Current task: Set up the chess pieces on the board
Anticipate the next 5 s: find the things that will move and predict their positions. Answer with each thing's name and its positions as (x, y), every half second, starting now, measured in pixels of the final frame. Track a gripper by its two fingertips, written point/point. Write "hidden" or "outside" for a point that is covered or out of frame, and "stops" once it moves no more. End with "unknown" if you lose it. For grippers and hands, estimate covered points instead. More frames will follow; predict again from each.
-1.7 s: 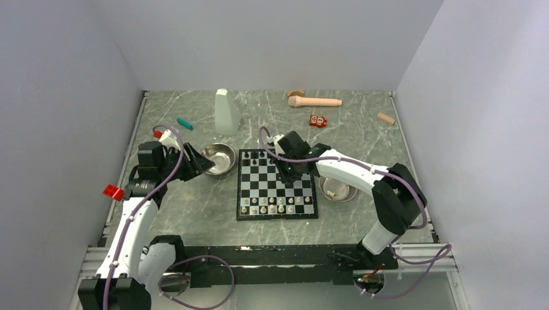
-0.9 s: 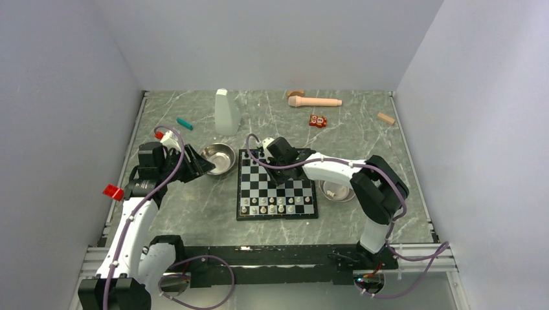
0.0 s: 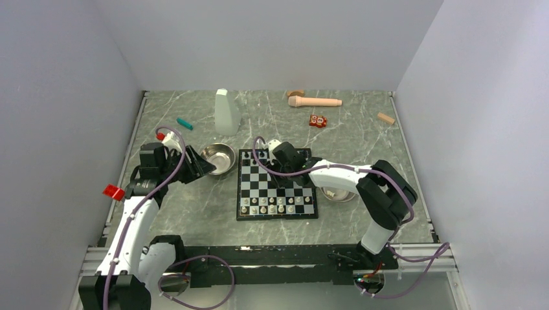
white chess piece: hidden hidden hidden (262, 164) (255, 162) (251, 160) hidden hidden (256, 153) (249, 145) (249, 143)
robot's left gripper: (206, 171)/(215, 167) (206, 171)/(215, 167) (207, 169)/(216, 166) (230, 162)/(240, 158) (240, 156)/(250, 151) (245, 156)/(255, 151) (249, 154)/(256, 151) (252, 151)/(254, 150) (254, 152)/(256, 150) (250, 137)/(251, 135) (252, 137)/(252, 134)
robot's right gripper: (272, 183)/(277, 180) (273, 182)/(276, 180) (276, 182)/(276, 182) (266, 169)/(266, 169) (255, 165)/(255, 165) (252, 165)/(252, 165) (250, 159)/(250, 159) (250, 157)/(250, 157) (251, 159)/(256, 156) (247, 167)/(252, 161) (251, 152)/(257, 146)

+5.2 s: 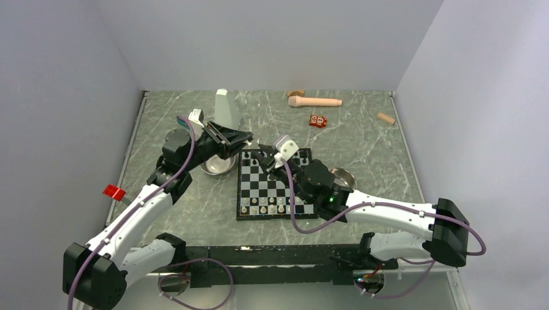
white chess piece: (250, 143) (250, 143) (250, 143) (251, 142) (264, 140) hidden hidden (309, 208) stops
robot's left gripper: (252, 136)/(252, 134) (252, 136)/(252, 134) (254, 136)/(254, 134) (255, 136)/(255, 133) (239, 138)/(241, 124) (203, 135)/(218, 129) (192, 150)/(212, 146) stops
robot's right gripper: (252, 150)/(257, 145) (248, 147)/(253, 142) (247, 145)/(249, 142) (248, 143)/(250, 141) (264, 144)/(266, 143) (305, 163)/(308, 163) (312, 203)/(314, 203) (308, 207)/(310, 206) (307, 207)/(311, 206) (305, 198)/(314, 198) (336, 184)/(343, 186)

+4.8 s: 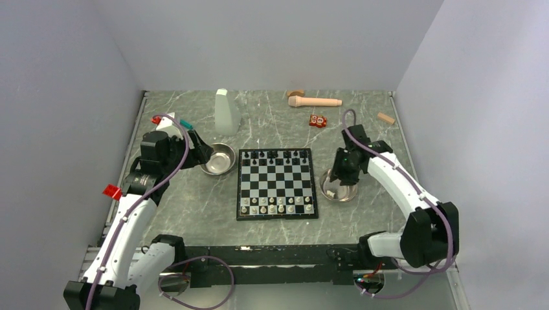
white chess piece: (331, 194) (330, 193) (328, 192) (326, 188) (327, 186) (327, 187) (327, 187) (326, 182) (323, 172) (318, 165) (307, 163)
robot's left gripper: (193, 153)/(212, 149) (194, 154)/(212, 149) (194, 154)/(212, 150) (195, 156)/(212, 152) (195, 159)/(213, 154) (195, 159)/(213, 155) (195, 159)/(213, 155) (195, 159)/(213, 155) (205, 157)/(222, 153) (251, 147)/(264, 145) (285, 146)/(297, 147)
robot's right gripper: (330, 181)/(339, 183) (336, 192)/(338, 192) (333, 196)/(337, 197) (332, 186)/(335, 187) (331, 179)/(336, 181) (325, 184)/(333, 187) (324, 186)/(330, 188) (327, 186)/(330, 187) (325, 179)/(329, 180) (317, 170)/(320, 169) (299, 172)/(301, 170)

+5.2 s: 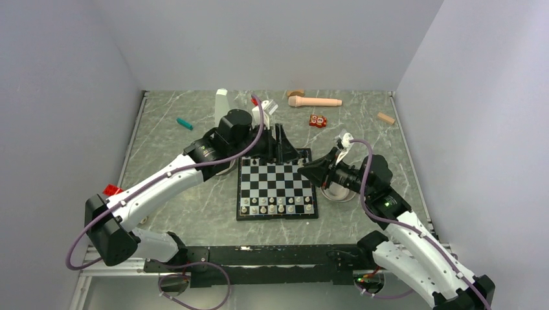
robot's left gripper: (290, 153)/(300, 155) (295, 156)/(304, 159) (302, 157)/(305, 159) (303, 158)/(303, 158) (295, 180)/(295, 180) (310, 202)/(310, 202) (307, 202)/(307, 202) (303, 208)/(303, 208) stops
robot's right gripper: (299, 168)/(301, 166) (299, 165)/(301, 162) (299, 164)/(301, 161) (299, 167)/(305, 159) (318, 158)/(329, 147) (322, 157)/(335, 148) (322, 158)/(335, 149) stops

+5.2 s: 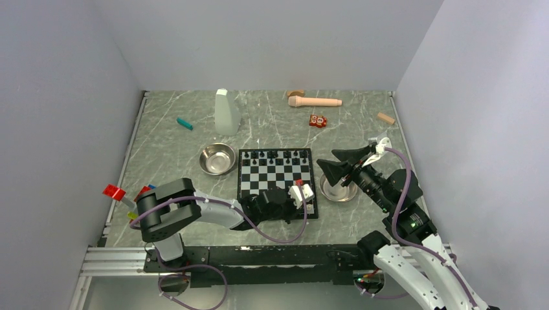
robot's left gripper: (305, 206)/(306, 209) (303, 205)/(306, 208) (303, 200)/(307, 205) (267, 146)/(274, 150) (213, 147)/(224, 148) (216, 152)/(227, 153) stops
robot's right gripper: (318, 159)/(331, 150) (318, 159)/(331, 150) (320, 156)/(335, 149) (316, 156)/(326, 156) (300, 200)/(309, 198) (297, 212)/(307, 211) (298, 209)/(307, 208) (299, 208)/(304, 208) stops

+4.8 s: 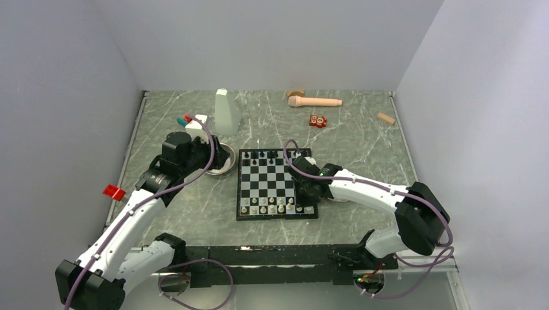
robot's right gripper: (297, 205)/(301, 205) (296, 206)/(304, 205) (297, 204)/(304, 204) (295, 204)/(303, 204) (296, 206)/(303, 206) (297, 206)/(303, 205) (295, 200)/(303, 199) (290, 199)/(297, 198) (287, 201)/(293, 201) stops

